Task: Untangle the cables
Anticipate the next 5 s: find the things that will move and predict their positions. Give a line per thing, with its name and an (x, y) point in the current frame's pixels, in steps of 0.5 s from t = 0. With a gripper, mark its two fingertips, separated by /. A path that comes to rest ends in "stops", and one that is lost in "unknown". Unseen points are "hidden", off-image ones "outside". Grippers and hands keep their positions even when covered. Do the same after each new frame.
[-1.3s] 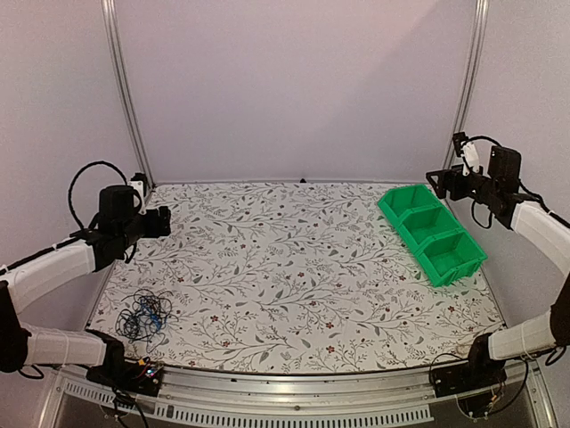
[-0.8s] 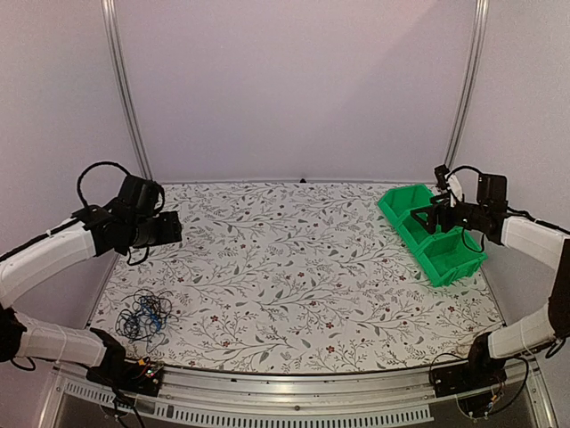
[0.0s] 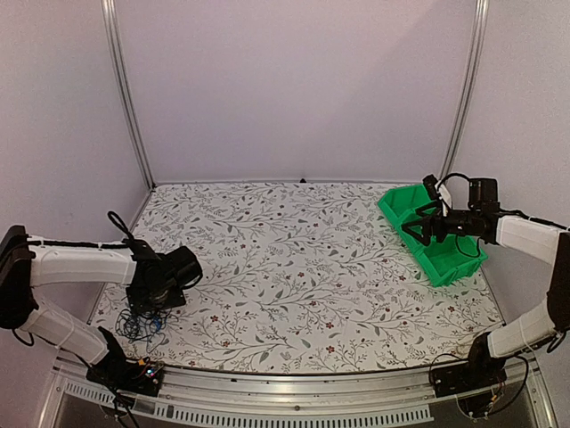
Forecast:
short black cable: (145, 315) (160, 308) (175, 301) (190, 294) (191, 293) (191, 293) (191, 293) (191, 293) (195, 287) (207, 248) (226, 186)
long black cable: (143, 316) (157, 309) (170, 303) (184, 296) (184, 296) (184, 296) (184, 296) (184, 296) (184, 299) (194, 288) (196, 282)
blue cable: (152, 321) (166, 315) (179, 308) (193, 302) (193, 301) (193, 301) (193, 301) (193, 303) (194, 310) (214, 290) (216, 278)
coiled black cable: (134, 324) (144, 319) (154, 314) (164, 309) (164, 309) (164, 309) (164, 309) (164, 309) (165, 309) (175, 304) (179, 301)
robot's left gripper: (140, 306)/(172, 299) (162, 299)/(191, 294) (192, 283)/(219, 282) (178, 257)/(208, 256) (175, 259)/(194, 255) (182, 267)/(201, 262) (184, 272)/(203, 266) (189, 282)/(206, 277) (194, 284)/(209, 279) (195, 280)/(209, 275) (196, 279)/(209, 275)
robot's right gripper: (402, 227)/(416, 212) (402, 230)/(415, 215) (401, 231)/(415, 217) (356, 232)/(361, 216) (258, 267)/(260, 253) (229, 289)/(233, 277) (218, 287)/(221, 277) (216, 287)/(216, 286) (207, 242)/(207, 242) (219, 179)/(219, 179) (239, 73)/(239, 72)

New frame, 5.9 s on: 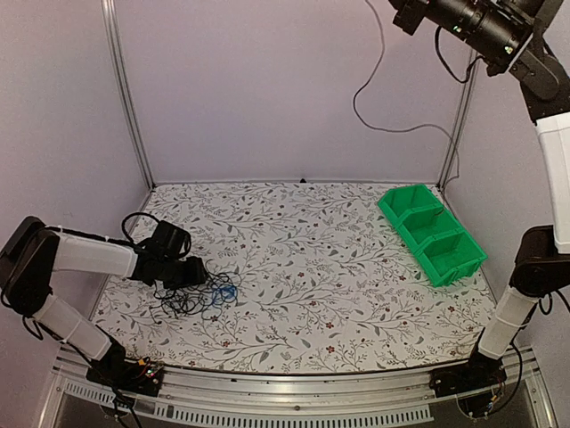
short black cable: (405, 120) (331, 177) (312, 198) (337, 190) (371, 169) (409, 144) (421, 174) (417, 168) (413, 165) (409, 190) (409, 196)
robot's left gripper: (190, 279)/(207, 275) (173, 236)/(193, 231) (171, 219)/(193, 217) (183, 217)/(205, 218) (189, 214)/(210, 215) (193, 214)/(214, 215) (194, 215)/(215, 217) (196, 218)/(216, 219) (198, 220)/(218, 221) (197, 226)/(217, 227) (197, 233)/(217, 233)
robot's right gripper: outside (302, 124)/(302, 123) (320, 141)/(320, 141) (342, 125)/(343, 125) (390, 99)/(390, 98) (428, 83)/(429, 83) (433, 121)/(434, 120) (433, 103)/(434, 102) (432, 104)/(433, 104) (424, 157)/(425, 156) (427, 165)/(427, 164)

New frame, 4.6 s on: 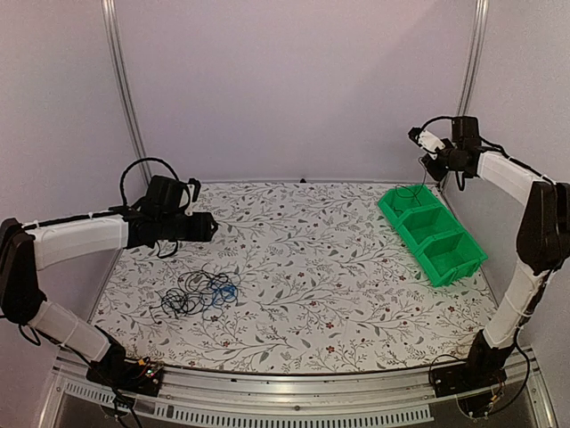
short black cable: (410, 192) (409, 197) (407, 202) stops
long black cable: (203, 285) (203, 285) (203, 285) (203, 285) (203, 285) (203, 285) (203, 285) (203, 285) (205, 281) (205, 277) (203, 270)
robot's left gripper: (197, 227)/(217, 227) (197, 235)/(217, 235) (195, 235)/(215, 235) (190, 239)/(209, 240) (189, 245)/(208, 247) (184, 256)/(203, 256) (190, 267)/(204, 264) (204, 273)/(206, 273) (209, 242)/(209, 242) (203, 227)/(204, 226) (183, 192)/(183, 192)
robot's right gripper: (424, 160)/(425, 160) (426, 164)/(427, 163) (417, 183)/(418, 182) (408, 199)/(408, 199) (405, 204)/(414, 197) (350, 198)/(357, 184) (266, 262)/(269, 251) (249, 267)/(252, 252) (228, 272)/(231, 253) (209, 266)/(212, 255) (211, 267)/(212, 266)

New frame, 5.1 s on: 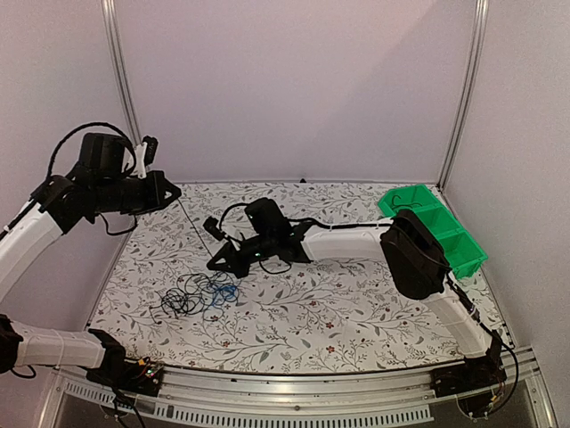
long black cable: (202, 267) (188, 244) (174, 213) (152, 182) (136, 178) (167, 200) (182, 208) (182, 210) (195, 233) (207, 241) (213, 234)
blue cable: (224, 292) (210, 286) (200, 282) (196, 282) (193, 284) (204, 284) (209, 283) (209, 283) (210, 283) (218, 275) (228, 265)
coiled black cable: (180, 301) (179, 301) (180, 300) (183, 298) (184, 298) (187, 298) (188, 299) (188, 299) (188, 299) (200, 293) (219, 283)
robot's left gripper: (179, 192)/(179, 192) (145, 94)/(145, 94) (141, 63)/(142, 63) outside outside (130, 66)/(130, 66) (132, 74)/(132, 74) (135, 84)/(136, 84) (135, 85)/(135, 85) (160, 178)/(182, 174) (192, 235)/(211, 234)
robot's right gripper: (211, 267)/(211, 267) (215, 284)/(217, 282) (218, 290)/(219, 288) (220, 289)/(220, 288) (220, 287)/(221, 286) (227, 289)/(232, 274) (212, 264)/(217, 244) (213, 248)/(219, 233) (218, 256)/(220, 251) (217, 223)/(217, 222) (218, 203)/(218, 202)

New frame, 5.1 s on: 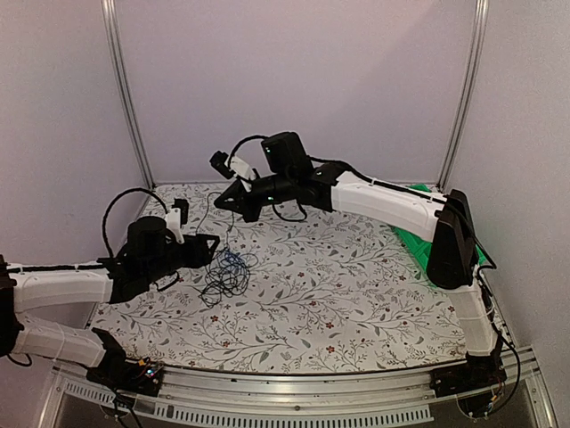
long black cable: (214, 234) (223, 237) (245, 178) (298, 123) (345, 129) (354, 152) (382, 155) (404, 165) (420, 171) (417, 182) (412, 191)
blue cable: (231, 263) (237, 267) (238, 273) (235, 273) (232, 275) (228, 273) stops
coiled black cable: (223, 281) (223, 285) (223, 295) stops
robot's left gripper: (201, 239)/(219, 239) (232, 255)/(240, 255) (233, 268)/(239, 268) (225, 273)/(231, 273) (220, 277)/(228, 277) (211, 272)/(225, 271) (205, 245)/(220, 245) (202, 246)/(217, 246) (203, 247)/(218, 247) (204, 250)/(219, 250) (205, 254)/(220, 254)
robot's right gripper: (218, 204)/(218, 203) (216, 197)/(216, 196) (259, 99)/(260, 98) (317, 54)/(317, 53) (363, 36)/(364, 36) (363, 94)/(364, 93) (395, 100)/(395, 100) (430, 115)/(430, 115) (447, 119)/(447, 119) (440, 144)/(441, 143) (432, 163)/(432, 163)

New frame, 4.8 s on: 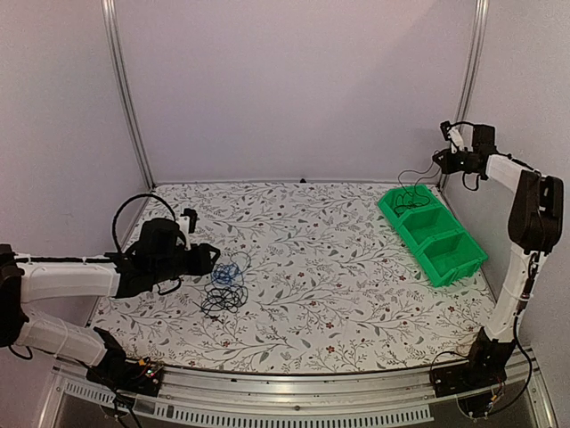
long black cable: (414, 188) (409, 196) (404, 203) (406, 202) (410, 201) (407, 202) (402, 204) (398, 205) (400, 204) (406, 203) (407, 203)
robot's right gripper: (434, 158)/(434, 158) (426, 179)/(426, 179) (413, 197)/(414, 197) (413, 201)/(421, 198) (424, 161)/(438, 156) (423, 177)/(435, 173) (410, 206)/(419, 198) (390, 219)/(397, 208) (400, 211)/(401, 209) (413, 199)/(414, 198) (414, 204)/(415, 202)

